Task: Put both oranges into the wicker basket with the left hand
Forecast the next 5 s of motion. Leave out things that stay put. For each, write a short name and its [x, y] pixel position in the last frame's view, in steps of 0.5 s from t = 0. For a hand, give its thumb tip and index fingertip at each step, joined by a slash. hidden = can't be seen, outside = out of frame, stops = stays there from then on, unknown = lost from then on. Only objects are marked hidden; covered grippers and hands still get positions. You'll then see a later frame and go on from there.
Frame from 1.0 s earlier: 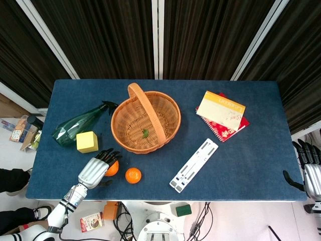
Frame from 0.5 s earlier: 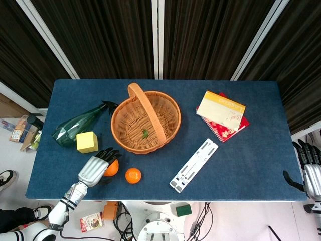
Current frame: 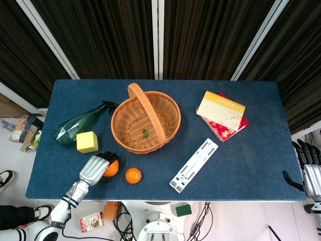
large orange: [110, 168] [105, 167] [97, 146] [130, 127] [145, 120] [151, 114] [147, 115] stops
left robot hand: [111, 178]/[119, 158] [107, 177]/[114, 158] [103, 155]/[106, 135] [134, 137]/[140, 118] [149, 129]/[154, 111] [152, 126]/[159, 100] [148, 130]/[151, 110] [109, 147]/[115, 127] [105, 178]/[112, 161] [121, 185]/[134, 164] [130, 187]/[143, 167]

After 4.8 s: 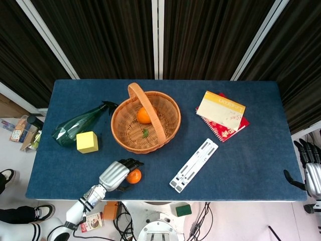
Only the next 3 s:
small orange: [133, 175] [133, 176] [126, 170] [110, 136] [130, 126] [132, 129] [128, 133]
left robot hand: [128, 187]/[144, 164] [131, 186]/[141, 170] [124, 180]/[134, 163] [113, 146]/[116, 128] [134, 134]/[136, 118] [144, 131]/[145, 110] [122, 145]/[125, 120]

